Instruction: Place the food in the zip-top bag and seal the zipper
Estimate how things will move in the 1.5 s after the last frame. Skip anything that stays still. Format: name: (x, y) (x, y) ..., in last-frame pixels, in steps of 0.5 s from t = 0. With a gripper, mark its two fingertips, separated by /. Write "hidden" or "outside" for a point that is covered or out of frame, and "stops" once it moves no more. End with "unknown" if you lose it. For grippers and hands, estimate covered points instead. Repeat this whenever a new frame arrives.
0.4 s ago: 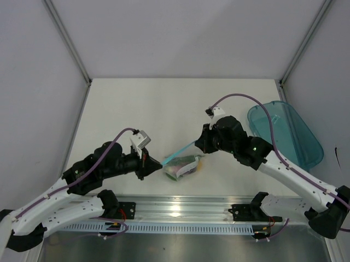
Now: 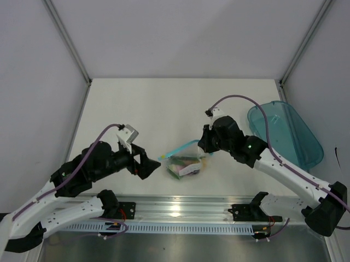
clear zip-top bag of toy food: (185, 162) (188, 137) (191, 123) (192, 122)
robot's left gripper: (146, 150)/(161, 162) (136, 146)/(152, 156) (142, 158)/(155, 167) (145, 161)/(158, 169)
robot's right gripper: (199, 143)/(199, 143) (203, 119)/(203, 119) (204, 102)/(205, 102) (205, 104)/(223, 104)

